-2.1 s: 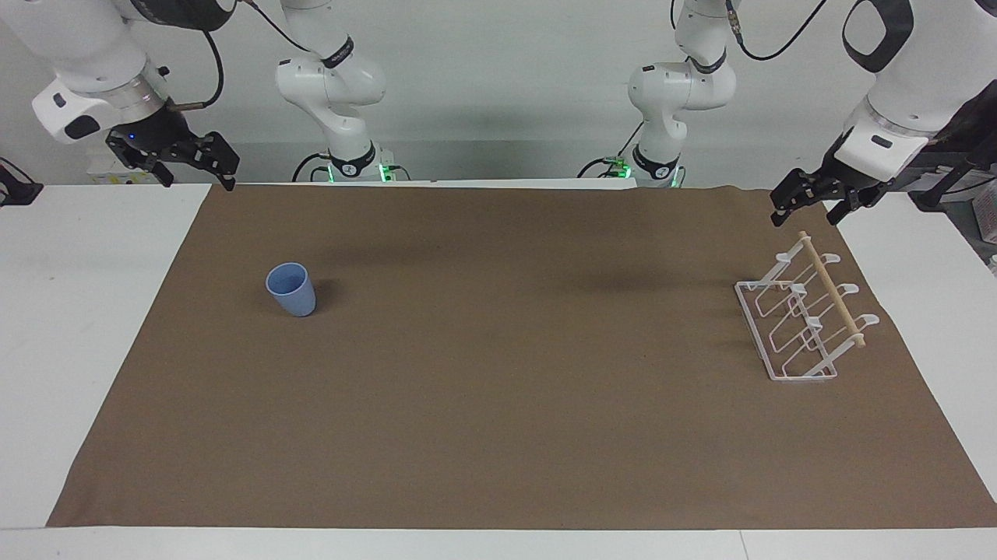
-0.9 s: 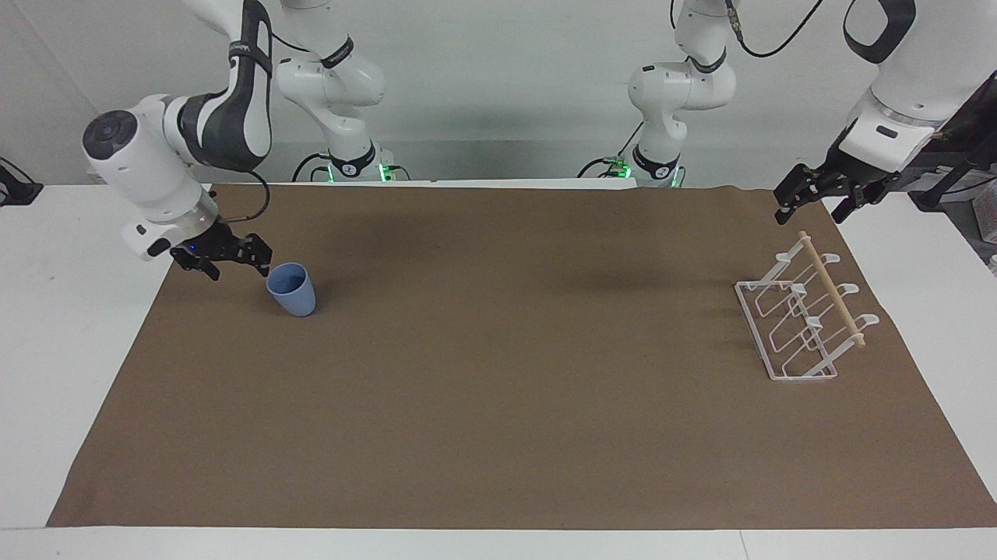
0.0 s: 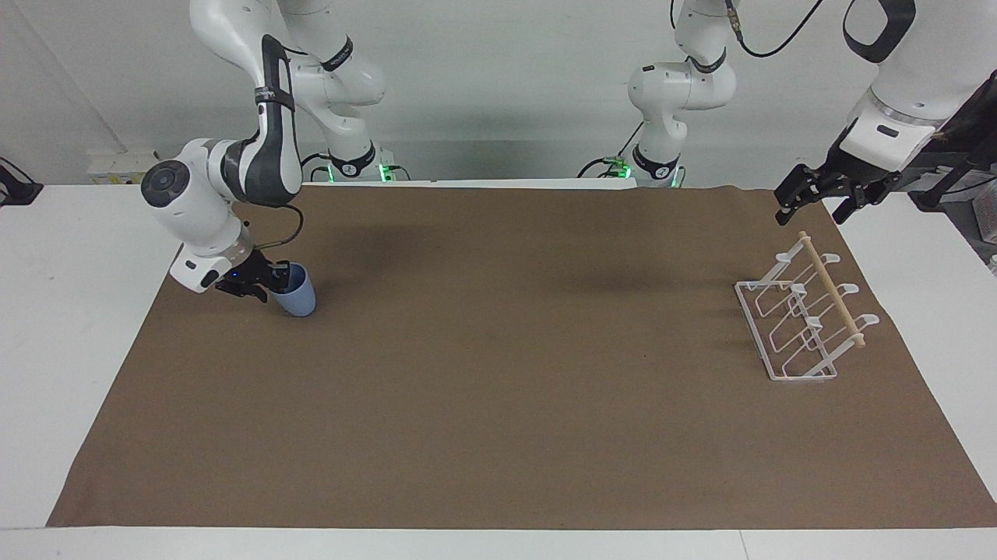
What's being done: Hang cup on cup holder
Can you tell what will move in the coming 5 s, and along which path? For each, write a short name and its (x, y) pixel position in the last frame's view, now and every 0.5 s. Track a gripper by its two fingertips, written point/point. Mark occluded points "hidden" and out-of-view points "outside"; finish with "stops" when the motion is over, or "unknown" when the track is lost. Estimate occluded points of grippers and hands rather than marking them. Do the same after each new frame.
blue plastic cup: (291, 289) (290, 285) (351, 251) (452, 249) (530, 249) (559, 242) (564, 241) (564, 240) (569, 241) (600, 249) (736, 265)
robot's left gripper: (784, 219)/(837, 218) (784, 219)/(836, 217) (771, 218)/(819, 211) (680, 234)/(707, 215) (612, 255)/(614, 223) (579, 261)/(575, 223) (572, 263)/(570, 225) (560, 268)/(559, 236) (560, 267)/(559, 237) (595, 278)/(591, 248) (748, 291)/(741, 259)
robot's right gripper: (267, 299)/(284, 296) (273, 290)/(275, 289) (327, 256)/(328, 255) (446, 255)/(447, 254) (527, 247)/(528, 247) (553, 239)/(553, 239) (553, 239)/(554, 239) (553, 239)/(554, 239) (552, 240)/(555, 240) (470, 247)/(491, 243) (331, 255)/(366, 257)

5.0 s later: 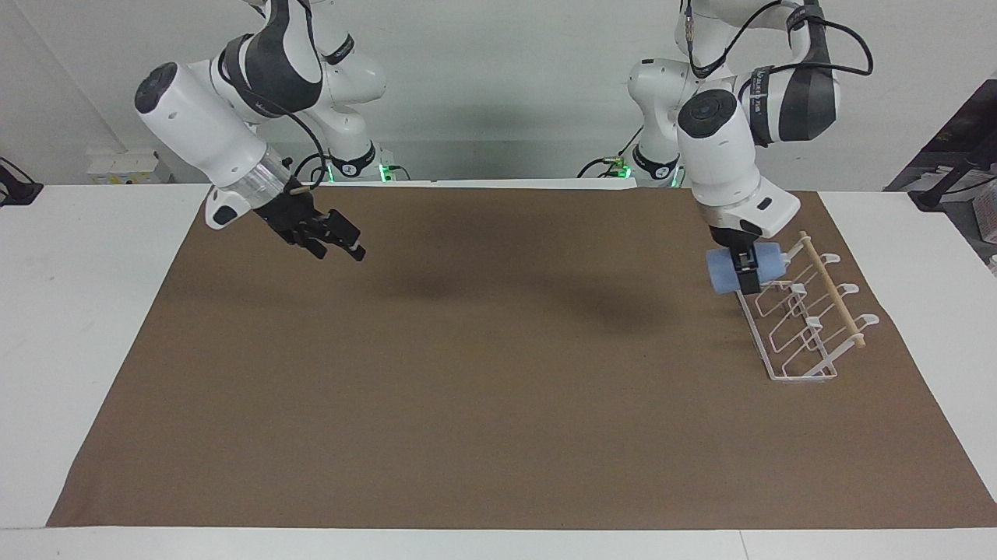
blue plastic cup: (745, 266) (832, 274) (845, 295) (839, 304) (838, 311) (828, 321) (809, 333) (795, 338) stops
robot's left gripper: (759, 291)/(752, 259) (847, 297)/(841, 262) (857, 318)/(848, 283) (853, 326)/(845, 291) (854, 335)/(848, 299) (845, 343)/(839, 309) (837, 349)/(831, 306) (871, 339)/(863, 291) (872, 304)/(876, 252) (813, 272)/(840, 233) (785, 248)/(835, 232)
robot's right gripper: (323, 255)/(359, 256) (211, 197)/(262, 206) (175, 176)/(233, 182) stops

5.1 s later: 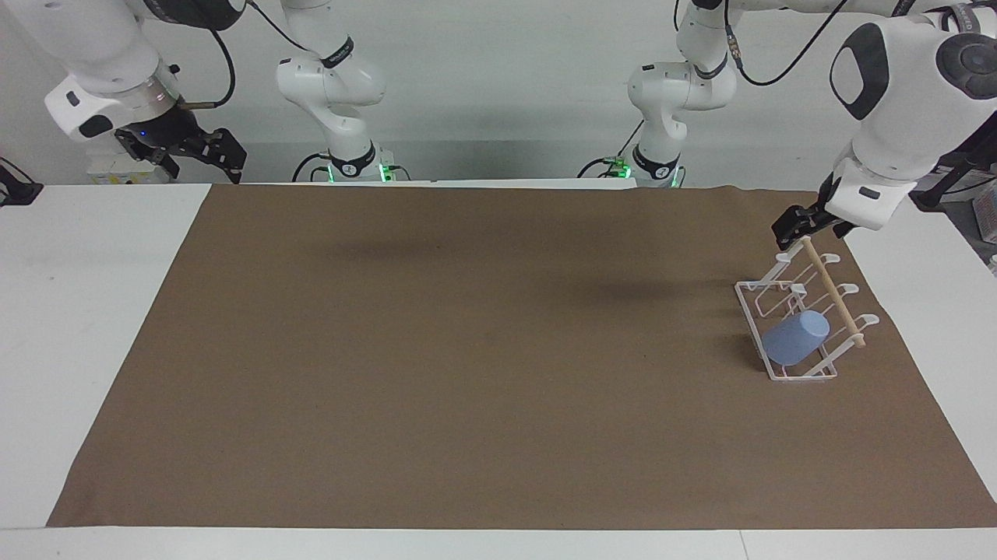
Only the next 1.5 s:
robot's left gripper: (785, 244)/(837, 232) (785, 237)/(842, 235) (786, 228)/(840, 224) (788, 213)/(841, 209)

